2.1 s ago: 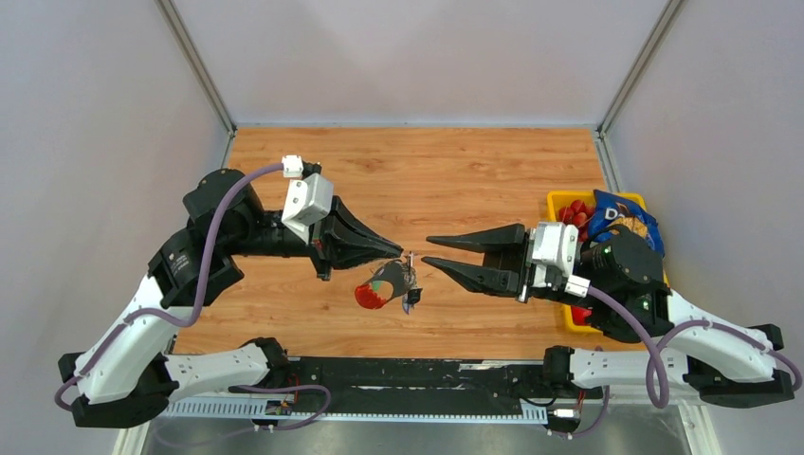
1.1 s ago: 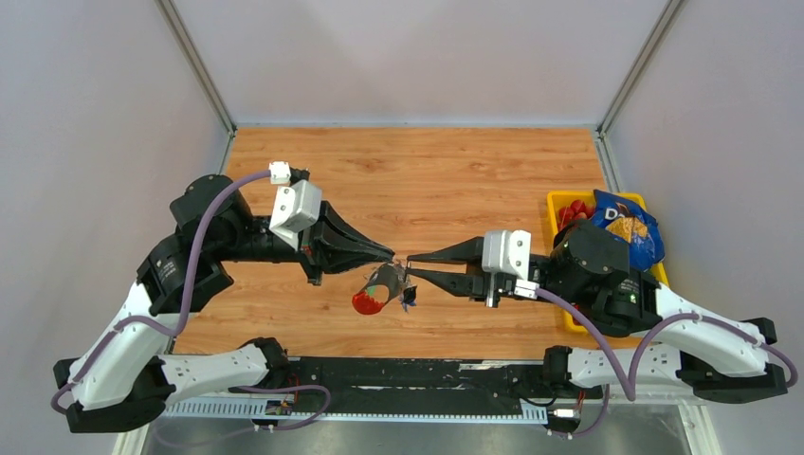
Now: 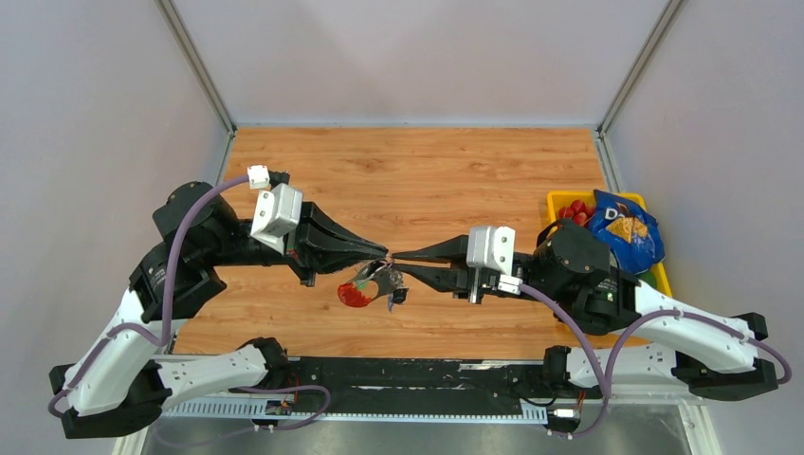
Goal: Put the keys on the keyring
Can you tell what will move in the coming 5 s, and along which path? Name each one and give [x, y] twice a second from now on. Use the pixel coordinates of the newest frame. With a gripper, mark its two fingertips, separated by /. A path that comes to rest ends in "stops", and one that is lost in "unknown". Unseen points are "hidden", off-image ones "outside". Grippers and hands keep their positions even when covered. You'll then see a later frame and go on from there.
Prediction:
red-handled metal keyring with keys: [372, 284] [373, 285] [375, 285] [375, 286] [371, 287] [372, 288] [376, 297] [376, 322] [376, 326] stops
robot's left gripper: [385, 252]/[385, 252] [384, 252]/[384, 252] [385, 253]/[385, 253] [382, 253]/[382, 253] [380, 254]/[380, 254] [378, 255]/[378, 255] [373, 258]/[373, 275] [372, 273]/[373, 291] [374, 285]/[375, 299] [373, 287]/[374, 297] [369, 290]/[370, 300]
robot's right gripper: [390, 263]/[391, 255] [391, 263]/[393, 252] [395, 259]/[396, 249] [387, 259]/[388, 251] [382, 258]/[383, 253] [381, 256]/[381, 256] [381, 267]/[381, 267] [381, 294]/[381, 294] [377, 292]/[377, 292] [378, 297]/[378, 297] [375, 301]/[375, 301]

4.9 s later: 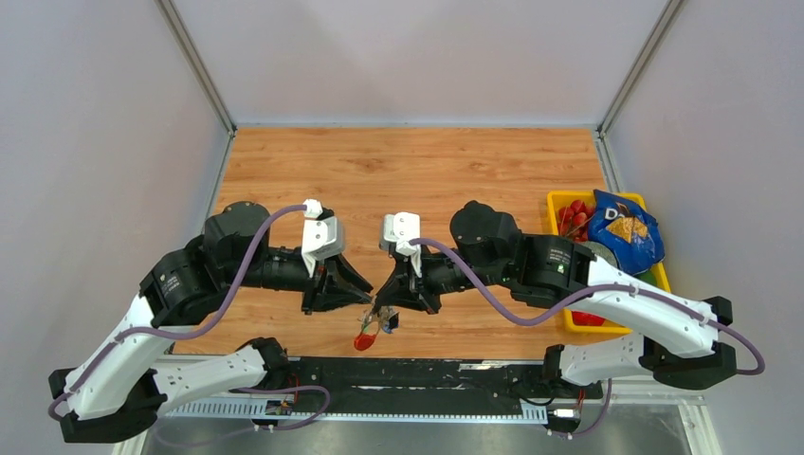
red-handled metal keyring with keys: [372, 328] [371, 329] [370, 330] [368, 329] [368, 327] [370, 309] [365, 289] [364, 283] [366, 283] [364, 284] [357, 286]
robot's left gripper: [371, 289]/[371, 299] [368, 295]/[368, 303] [368, 295]/[368, 303] [367, 297]/[367, 300] [369, 299]/[369, 299] [366, 284]/[366, 284] [364, 259]/[364, 259] [355, 250]/[355, 250] [351, 252]/[351, 252] stops
robot's right gripper: [376, 300]/[376, 300] [373, 299]/[373, 299] [369, 301]/[369, 301] [368, 301]/[368, 301] [370, 301]/[370, 301] [383, 289]/[385, 271] [395, 272]/[397, 252] [379, 270]/[379, 253] [366, 260]/[366, 256] [363, 257]/[363, 257] [360, 263]/[360, 263]

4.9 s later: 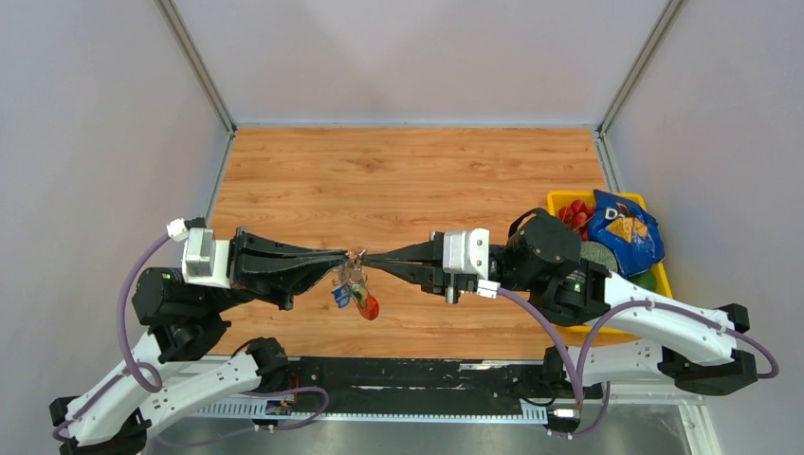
red-handled metal keyring with keys: [358, 285] [355, 287] [352, 289] [350, 290] [356, 291] [355, 294] [360, 310] [366, 340] [360, 339] [358, 335] [362, 330]
robot's left gripper: [347, 252]/[347, 252] [346, 252]/[346, 252] [346, 252]/[346, 252] [345, 254]/[345, 254] [344, 254]/[344, 254] [344, 254]/[344, 254] [313, 260]/[314, 278] [364, 281]/[365, 298] [362, 299]/[363, 314] [364, 303]/[365, 313] [363, 310]/[363, 310]
robot's right gripper: [361, 261]/[361, 261] [362, 269]/[362, 259] [370, 255]/[372, 240] [354, 259]/[355, 244] [350, 262]/[350, 251] [349, 261]/[349, 261] [366, 283]/[366, 283] [368, 314]/[368, 314] stops

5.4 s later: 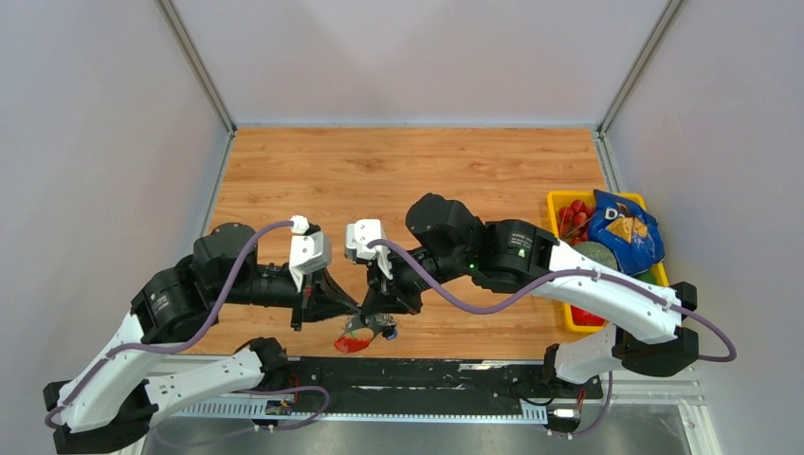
red-handled metal keyring with keys: [363, 331] [370, 310] [375, 300] [359, 298] [358, 300] [359, 305] [362, 305] [357, 306] [361, 332] [364, 347] [391, 323]
robot's left gripper: [361, 308]/[361, 308] [358, 281]/[358, 281] [359, 272]/[359, 272] [353, 270]/[353, 270] [353, 270]/[353, 270] [347, 273]/[347, 273] [347, 272]/[347, 272] [345, 272]/[345, 272] [355, 298]/[355, 298] [363, 312]/[363, 312] [382, 297]/[382, 297]
robot's right gripper: [363, 311]/[363, 310] [389, 287]/[390, 271] [372, 271]/[372, 261] [366, 275]/[366, 267] [362, 279]/[362, 272] [358, 277]/[358, 277] [358, 283]/[358, 283] [363, 294]/[363, 282] [398, 294]/[397, 272] [408, 311]/[405, 285] [405, 309]/[404, 285]

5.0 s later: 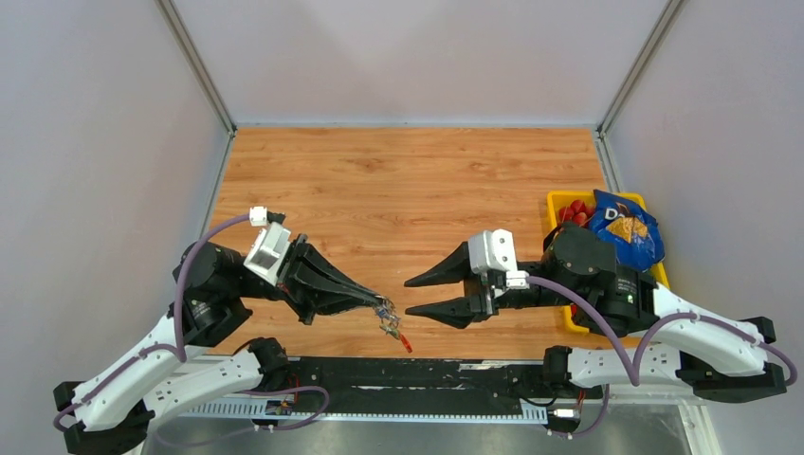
red-handled metal keyring with keys: [391, 323] [382, 328] [373, 330] [366, 342] [361, 351] [355, 353] [353, 350] [360, 314] [367, 281] [365, 270] [362, 269]
robot's left gripper: [382, 297]/[382, 297] [386, 292]/[386, 292] [380, 302]/[380, 302] [371, 313]/[371, 313] [366, 318]/[366, 318] [363, 318]/[363, 318] [354, 279]/[353, 290] [339, 252]/[342, 272] [335, 267]/[336, 292] [337, 268]/[338, 293] [349, 272]/[349, 285]
robot's right gripper: [405, 309]/[404, 285] [385, 308]/[385, 290] [382, 321]/[380, 291] [375, 344]/[369, 317] [373, 349]/[368, 332] [368, 344]/[368, 343] [366, 343]/[365, 342] [379, 304]/[380, 303] [383, 275]/[384, 275] [377, 271]/[377, 270] [376, 272]/[376, 272]

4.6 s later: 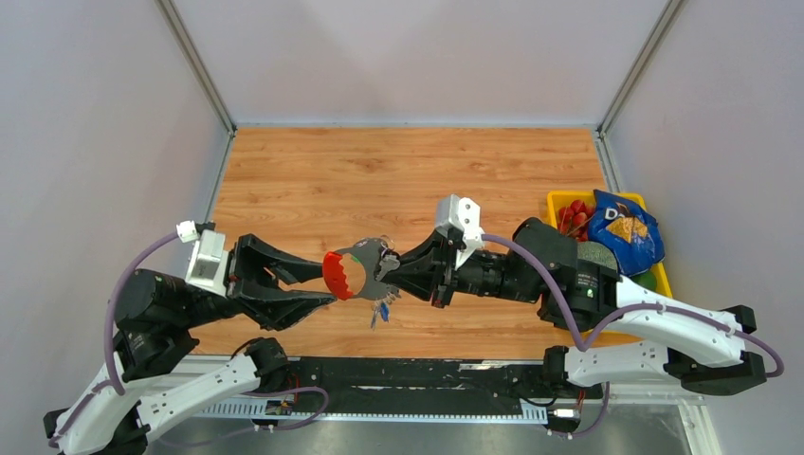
red-handled metal keyring with keys: [362, 270] [364, 264] [370, 245] [400, 246] [404, 248] [393, 248] [406, 245] [430, 242] [455, 242] [450, 241] [445, 244]
robot's left gripper: [337, 268]/[338, 292] [350, 277]/[350, 277] [361, 260]/[361, 260] [386, 222]/[386, 222] [383, 271]/[383, 271] [385, 248]/[385, 248] [394, 236]/[394, 236] [425, 235]/[425, 235] [457, 239]/[457, 239] [432, 237]/[439, 238] [401, 222]/[419, 226]
robot's right gripper: [376, 272]/[376, 271] [376, 272]/[376, 271] [405, 265]/[411, 247] [444, 256]/[462, 233] [433, 264]/[454, 239] [430, 268]/[454, 240] [413, 268]/[446, 236] [416, 273]/[451, 245] [431, 278]/[465, 252] stops

